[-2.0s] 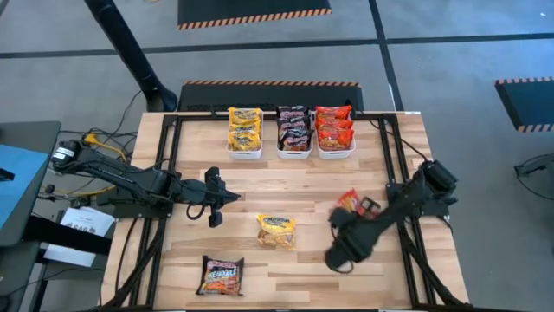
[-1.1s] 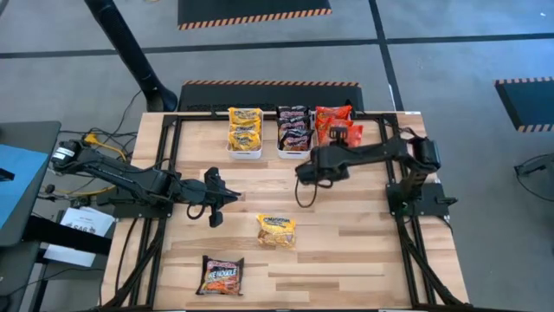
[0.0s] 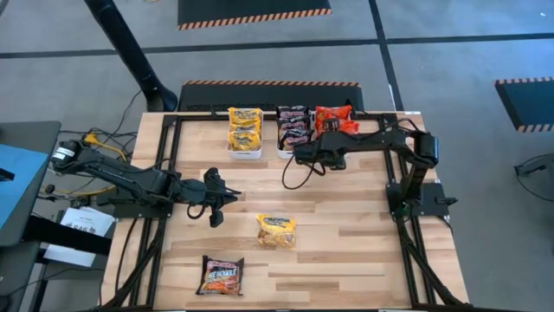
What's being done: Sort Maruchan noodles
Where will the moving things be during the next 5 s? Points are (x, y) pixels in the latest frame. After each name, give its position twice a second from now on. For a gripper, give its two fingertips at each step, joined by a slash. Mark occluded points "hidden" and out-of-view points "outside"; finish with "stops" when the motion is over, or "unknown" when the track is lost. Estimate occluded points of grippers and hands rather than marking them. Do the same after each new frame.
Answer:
robot's right gripper: (338, 136)/(338, 134) (344, 137)/(343, 131) (343, 147)/(343, 141) (342, 141)/(343, 135) (350, 157)/(351, 151) (346, 151)/(348, 147) (339, 146)/(341, 142) (335, 142)/(336, 140) (336, 151)/(337, 148) (340, 139)/(341, 137) (342, 143)/(343, 141)

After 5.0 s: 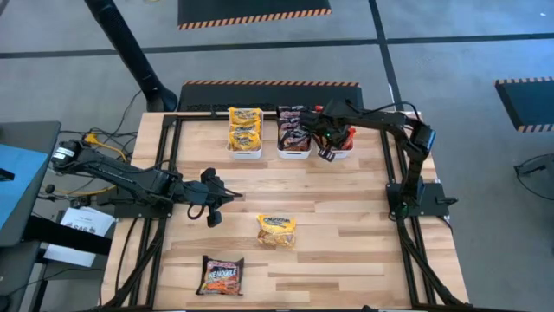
black noodle packet: (221, 276) (221, 276) (221, 276) (221, 276) (221, 276) (221, 276) (221, 275) (225, 275) (228, 274) (234, 262) (244, 240)
robot's left gripper: (234, 200)/(234, 200) (232, 200)/(232, 200) (230, 205)/(230, 210) (238, 219)/(236, 228) (232, 234)/(228, 244) (223, 265)/(222, 275) (220, 271)/(219, 282) (224, 269)/(225, 280) (227, 274)/(227, 274) (230, 266)/(230, 266) (242, 239)/(242, 239)
robot's right gripper: (342, 143)/(343, 141) (341, 139)/(343, 136) (335, 157)/(337, 155) (335, 198)/(337, 196) (336, 220)/(338, 217) (334, 221)/(335, 218) (331, 220)/(332, 218) (330, 220)/(332, 217) (328, 218)/(329, 215) (326, 214)/(327, 212) (320, 203)/(321, 201)

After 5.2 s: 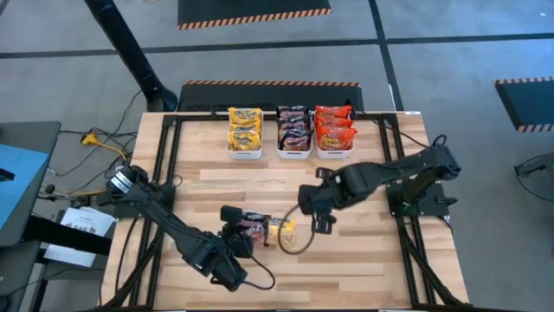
black noodle packet: (249, 231) (257, 213) (264, 203) (271, 199) (273, 199) (274, 200) (278, 202) (294, 183) (297, 153) (296, 135) (293, 136)
robot's left gripper: (246, 231)/(246, 231) (254, 215)/(254, 215) (262, 203)/(262, 203) (268, 200)/(268, 200) (271, 201)/(271, 201) (274, 198)/(274, 198) (275, 200)/(275, 200) (253, 192)/(253, 192) (227, 178)/(227, 178) (214, 169)/(214, 169) (213, 168)/(213, 168)
robot's right gripper: (312, 206)/(312, 205) (294, 181)/(294, 179) (291, 181)/(292, 173) (288, 181)/(292, 172) (286, 195)/(290, 187) (283, 202)/(286, 196) (287, 201)/(287, 201) (302, 192)/(302, 192) (302, 157)/(302, 157) (310, 129)/(310, 128) (304, 131)/(304, 130)

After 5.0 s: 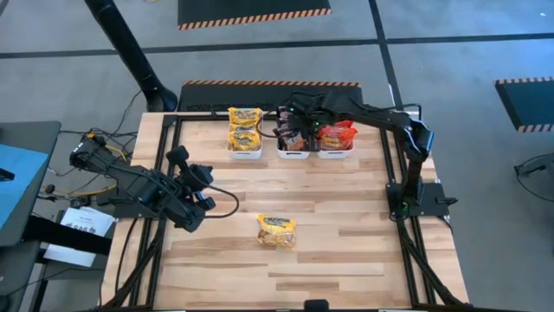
robot's right gripper: (304, 131)/(304, 130) (303, 136)/(303, 136) (307, 139)/(309, 134) (305, 147)/(307, 142) (323, 151)/(326, 146) (304, 148)/(306, 143) (302, 149)/(304, 144) (296, 150)/(298, 146) (289, 146)/(292, 142) (299, 152)/(302, 147) (300, 150)/(303, 145)

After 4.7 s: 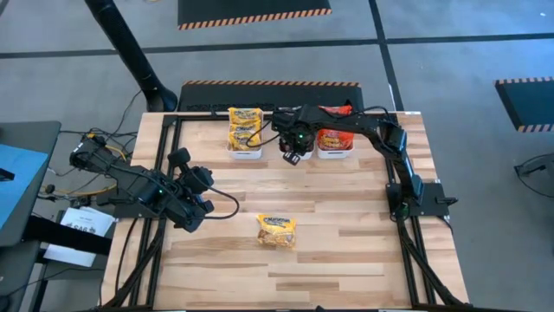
robot's left gripper: (213, 173)/(213, 173) (213, 173)/(213, 173) (209, 177)/(209, 177) (211, 187)/(211, 187) (225, 225)/(225, 225) (228, 242)/(228, 242) (228, 242)/(228, 242) (228, 241)/(228, 241) stops
robot's right gripper: (302, 152)/(305, 147) (301, 151)/(304, 146) (312, 166)/(315, 161) (328, 182)/(331, 177) (314, 210)/(316, 205) (289, 226)/(289, 220) (276, 215)/(275, 203) (279, 221)/(278, 204) (277, 238)/(276, 222) (276, 238)/(276, 223) (271, 237)/(273, 224)

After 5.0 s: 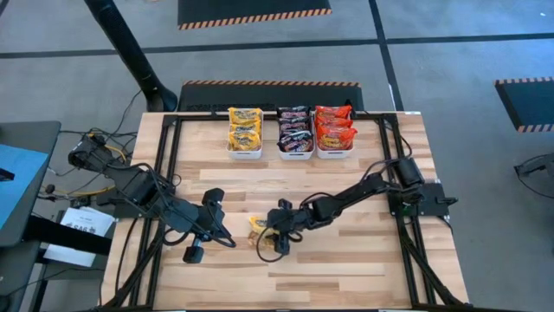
yellow noodle packet: (266, 232) (263, 230) (260, 222) (252, 189) (248, 168) (245, 146) (244, 137) stops
robot's left gripper: (230, 237)/(230, 237) (230, 237)/(230, 237) (230, 237)/(230, 237) (227, 232)/(227, 232) (217, 211)/(217, 211) (215, 205)/(215, 205) stops
robot's right gripper: (271, 237)/(273, 224) (266, 230)/(266, 230) (259, 218)/(259, 218) (251, 185)/(251, 185) (245, 146)/(245, 146) (245, 137)/(245, 137) (247, 130)/(246, 129) (245, 134)/(245, 134) (247, 131)/(247, 129) stops

